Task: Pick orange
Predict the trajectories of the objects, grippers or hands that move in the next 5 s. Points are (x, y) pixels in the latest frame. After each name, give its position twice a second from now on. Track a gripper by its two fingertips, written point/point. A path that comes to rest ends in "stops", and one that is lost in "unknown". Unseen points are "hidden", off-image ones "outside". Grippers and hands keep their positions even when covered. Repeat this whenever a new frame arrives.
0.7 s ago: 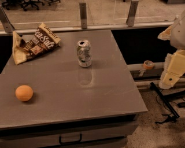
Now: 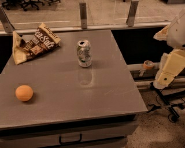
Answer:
robot gripper: (157, 86)/(154, 37) (137, 91)/(136, 39) (118, 97)/(118, 40) (96, 107)/(104, 51) (68, 118)/(82, 63) (46, 124)/(64, 70) (34, 124)/(53, 69) (24, 122)/(45, 73) (17, 117)/(35, 77) (11, 111)/(26, 79) (9, 107)/(23, 79)

